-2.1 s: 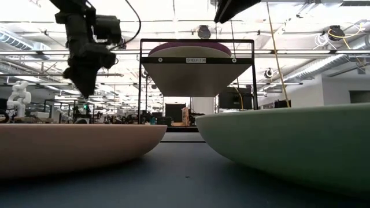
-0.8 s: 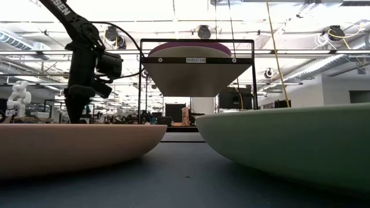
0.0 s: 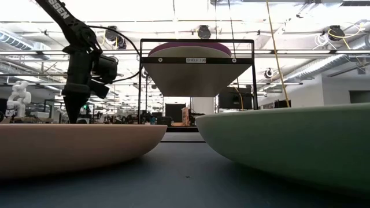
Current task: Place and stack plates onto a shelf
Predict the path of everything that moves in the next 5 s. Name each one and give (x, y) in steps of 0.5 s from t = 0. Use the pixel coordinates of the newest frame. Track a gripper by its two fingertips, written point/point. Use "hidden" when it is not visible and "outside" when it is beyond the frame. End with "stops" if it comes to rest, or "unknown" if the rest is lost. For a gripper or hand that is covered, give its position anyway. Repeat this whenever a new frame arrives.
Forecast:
black plate: hidden hidden (77, 114) (83, 97) (94, 72) (112, 55) (138, 35) (165, 30) hidden hidden hidden
robot's left gripper: (73, 125)/(73, 125) (65, 134)/(65, 134) (71, 118)/(71, 118) (88, 92)/(88, 92) (88, 67)/(88, 67) (96, 52)/(96, 52) (109, 39)/(109, 38) (141, 33)/(142, 33) (161, 52)/(162, 52) (168, 64)/(169, 64) (164, 72)/(165, 72)

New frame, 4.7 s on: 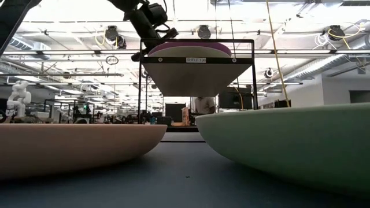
green plate: (297, 144) (297, 144) (297, 144) (297, 144) (297, 144) (297, 144) (297, 144) (297, 144) (297, 144) (281, 146) (281, 146)
robot's left gripper: (167, 67)/(168, 66) (163, 73)/(165, 72) (161, 75)/(168, 71) (161, 50)/(167, 45) (157, 16)/(161, 9) (144, 6)/outside outside outside outside (117, 12)/outside (101, 26)/(99, 13)

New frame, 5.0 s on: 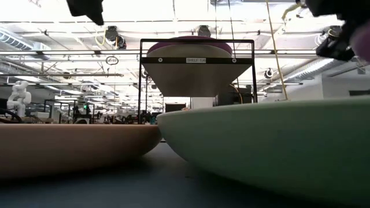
purple plate: (364, 43) hidden hidden hidden hidden (191, 10) (190, 32) hidden hidden hidden hidden
robot's left gripper: (101, 26)/(99, 13) (87, 48)/(82, 30) (88, 50)/(80, 30) (79, 71)/(71, 57) (88, 67)/(82, 51) (88, 67)/(83, 51) (90, 67)/(86, 52) (92, 67)/(86, 53) (92, 67)/(86, 53) (91, 68)/(85, 54) (94, 73)/(90, 60)
robot's right gripper: outside outside outside outside (225, 2)/(225, 2) (215, 21)/(215, 21) (213, 48)/(213, 48) (216, 62)/(216, 62) (222, 67)/(222, 67) (221, 73)/(222, 73) (218, 61)/(224, 66)

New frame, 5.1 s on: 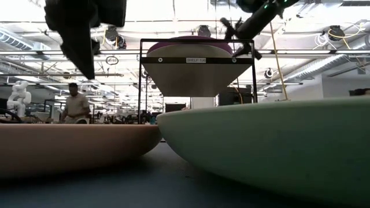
pink plate: (71, 148) (71, 148) (71, 148) (71, 148) (68, 130) (70, 72) (103, 23) (145, 3) (166, 7) (182, 18) (191, 36)
robot's left gripper: (92, 80)/(89, 68) (73, 111)/(61, 102) (68, 128)/(56, 118) (62, 135)/(56, 130) (63, 131)/(62, 130) (75, 99)/(75, 99) (116, 27)/(116, 26) (147, 10)/(147, 9) (157, 12)/(157, 12) (157, 36)/(157, 36) (160, 52)/(160, 52)
robot's right gripper: (219, 54)/(226, 60) (236, 13)/(242, 23) outside/(247, 8) outside/(247, 7) outside/(247, 7) outside/(247, 7) outside/(248, 8) outside/(253, 11) outside/(261, 9) outside/(262, 7) outside/(268, 7)

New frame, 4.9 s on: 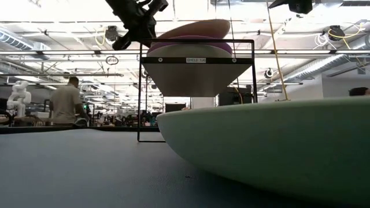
pink plate: (191, 36) (190, 36) (194, 38) (193, 44) stops
green plate: (281, 146) (281, 146) (281, 146) (281, 146) (281, 146) (281, 146) (281, 146) (281, 146) (281, 146) (274, 109) (261, 17)
robot's left gripper: (160, 52)/(160, 52) (157, 53)/(158, 53) (158, 60)/(160, 59) (156, 60)/(163, 54) (142, 44)/(148, 38) (120, 47)/(124, 41) (91, 52)/(93, 46) (66, 62)/(65, 57) (60, 70)/(55, 66) (48, 81)/(42, 78) (42, 84)/(29, 79)
robot's right gripper: outside/(267, 7) outside/(268, 6) outside/(267, 7) outside/(269, 4) outside/(275, 9) (294, 14)/(307, 36) (311, 44)/(331, 64) (343, 91)/(361, 108) (346, 114)/(353, 122) (342, 108)/(342, 108) (321, 32)/(321, 32)

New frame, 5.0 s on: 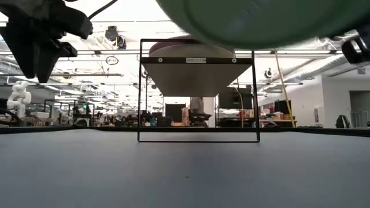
green plate: (261, 17) (237, 1) hidden (206, 8) (200, 25) (193, 43) hidden hidden hidden hidden hidden
robot's left gripper: (42, 84)/(29, 79) (53, 85)/(33, 79) (57, 84)/(37, 77) (55, 84)/(35, 76) (54, 84)/(33, 76) (48, 85)/(25, 78) (41, 95)/(17, 89) (29, 110)/(2, 106) (24, 109)/outside (23, 108)/outside (32, 109)/outside
robot's right gripper: (321, 32)/(321, 32) outside outside (240, 8)/(240, 8) (231, 37)/(231, 37) (214, 60)/(214, 60) (219, 68)/(219, 68) (220, 69)/(221, 70) (218, 61)/(223, 66) (226, 19)/(230, 25) outside/(229, 3)

